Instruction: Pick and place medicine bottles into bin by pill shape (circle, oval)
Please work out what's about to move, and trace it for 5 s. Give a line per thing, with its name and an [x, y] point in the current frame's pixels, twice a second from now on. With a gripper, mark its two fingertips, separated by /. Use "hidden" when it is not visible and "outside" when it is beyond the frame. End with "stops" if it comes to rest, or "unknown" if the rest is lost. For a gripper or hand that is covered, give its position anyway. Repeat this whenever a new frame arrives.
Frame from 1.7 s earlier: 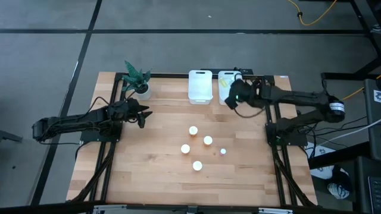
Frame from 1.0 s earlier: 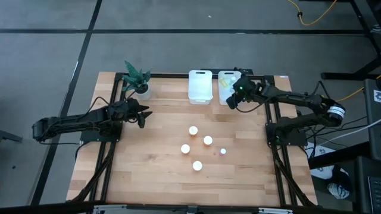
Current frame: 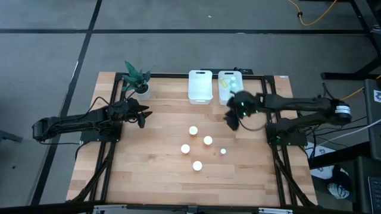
small purple bottle: [223, 152] [223, 152] [223, 152] [223, 152] [223, 152] [223, 145] [226, 112] [233, 88] hidden hidden hidden
robot's right gripper: [224, 119]/[225, 115] [237, 148]/[238, 144] [234, 153]/[236, 147] [230, 157]/[228, 148] [222, 157]/[221, 148] [220, 152]/[220, 148] [226, 106]/[229, 103] [232, 88]/[235, 86] [223, 91]/[226, 89] [222, 91]/[227, 88] [218, 92]/[223, 89]

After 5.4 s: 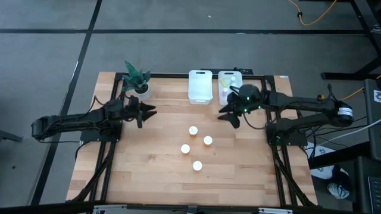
white-capped orange pill bottle: [193, 131] [193, 131] [193, 131] [193, 131] [194, 131] [197, 132] [200, 132] stops
robot's left gripper: [156, 108]/[157, 112] [170, 117]/[170, 124] [185, 121]/[185, 128] [189, 120]/[189, 129] [188, 125]/[188, 133] [194, 130]/[193, 138] [200, 127]/[199, 136] [202, 128]/[201, 136] [204, 127]/[203, 135] stops
robot's right gripper: [218, 118]/[219, 113] [220, 120]/[223, 114] [221, 121]/[224, 115] [224, 122]/[227, 116] stops

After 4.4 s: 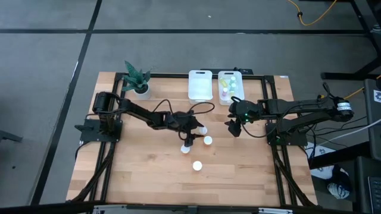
white-capped orange pill bottle: [202, 131] [202, 131] [202, 131] [202, 131] [202, 131] [203, 131] [205, 131] [208, 132] [208, 132] [207, 122] [201, 88]
robot's left gripper: [204, 127]/[204, 136] [204, 125]/[204, 135] [202, 126]/[203, 136] [203, 127]/[203, 137] [200, 118]/[202, 128] [197, 122]/[198, 131] [210, 128]/[209, 137] [212, 127]/[211, 137] [211, 127]/[211, 137] [211, 123]/[211, 130] [198, 75]/[202, 81]
robot's right gripper: [225, 124]/[229, 117] [225, 124]/[229, 117] [225, 124]/[229, 117] [226, 124]/[229, 117] [227, 124]/[230, 117] [230, 116]/[234, 110] stops

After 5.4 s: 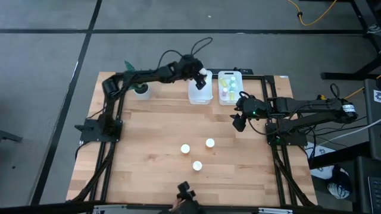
white-capped orange pill bottle: [202, 74] [202, 80] stops
white-capped orange pill bottle: [185, 149] [185, 149] [185, 149] [185, 149] [185, 149] [185, 149] [185, 149] [186, 149] [187, 148] [195, 116] hidden
robot's left gripper: [203, 71]/[206, 76] [203, 77]/[206, 82] [202, 75]/[207, 83] [208, 91]/[210, 100] [173, 122]/[173, 131] [167, 142]/[166, 152] [172, 145]/[171, 154] [185, 144]/[184, 154] [190, 145]/[189, 154] [199, 117]/[200, 124] [197, 80]/[200, 85]

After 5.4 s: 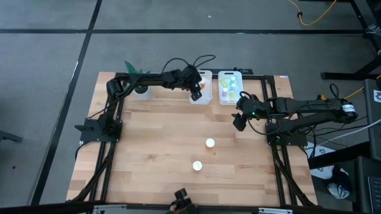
white-capped orange pill bottle: [197, 166] [197, 166] [197, 166] [197, 166] [197, 166] [197, 166] [198, 159] [200, 131] [202, 104] [202, 86] [202, 87]
robot's left gripper: [198, 84]/[200, 89] [197, 81]/[202, 89] [202, 97]/[203, 107] [190, 138]/[188, 149] [188, 158]/[187, 169] [194, 157]/[193, 169] [198, 160]/[197, 171] [201, 160]/[200, 170] [205, 115]/[206, 123] [204, 81]/[207, 87] [206, 87]/[208, 92]

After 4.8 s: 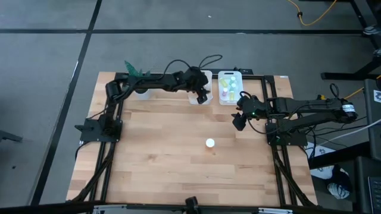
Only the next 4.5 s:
robot's left gripper: [207, 86]/[209, 91] [204, 89]/[207, 95] [203, 87]/[207, 94] [214, 91]/[216, 100] [199, 115]/[198, 124] [205, 137]/[203, 146] [214, 137]/[212, 146] [217, 138]/[215, 147] [216, 128]/[215, 136] [202, 86]/[205, 93]
robot's right gripper: [232, 115]/[237, 109] [232, 115]/[237, 109] [232, 115]/[236, 109] [232, 115]/[237, 109] [243, 117]/[248, 112] stops

